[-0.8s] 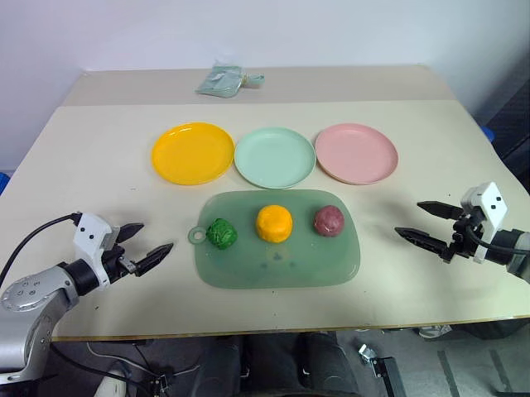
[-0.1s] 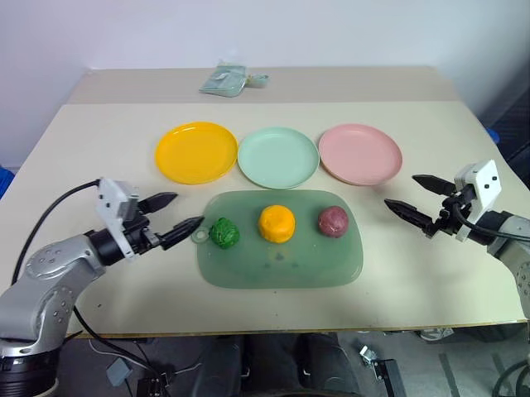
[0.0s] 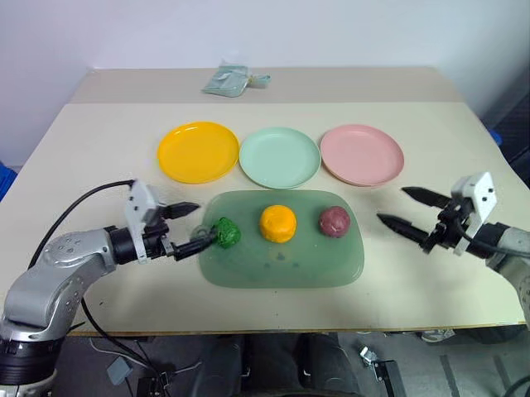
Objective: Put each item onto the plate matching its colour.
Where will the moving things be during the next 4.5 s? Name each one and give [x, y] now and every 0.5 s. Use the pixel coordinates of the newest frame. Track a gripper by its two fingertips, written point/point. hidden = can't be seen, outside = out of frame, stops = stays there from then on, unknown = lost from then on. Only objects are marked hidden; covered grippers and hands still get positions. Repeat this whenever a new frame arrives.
green textured ball: [226, 233] [228, 222] [267, 146] [271, 161] [273, 162] [275, 162] [270, 162] [268, 162] stops
yellow-orange ball: [278, 223] [279, 223] [285, 224] [282, 224] [285, 228] [219, 148] [199, 145] [194, 154] [193, 154] [190, 154]
dark pink ball: [335, 222] [335, 222] [341, 224] [338, 223] [340, 223] [341, 223] [337, 222] [337, 221] [358, 183] [373, 158]
left gripper: [200, 206]/[219, 236] [220, 211]/[234, 231] [258, 139]/[272, 154] [258, 141]/[274, 169] [291, 208]/[289, 244] [214, 135]/[232, 153] [210, 142]/[228, 168] [248, 202]/[257, 241] [253, 204]/[267, 240] [245, 192]/[267, 223]
right gripper: [401, 188]/[377, 214] [383, 198]/[360, 226] [376, 192]/[353, 221] [372, 203]/[348, 235] [364, 205]/[341, 236] [364, 197]/[340, 228] [362, 202]/[337, 231] [352, 204]/[330, 231] [359, 170]/[346, 190] [364, 146]/[354, 159]

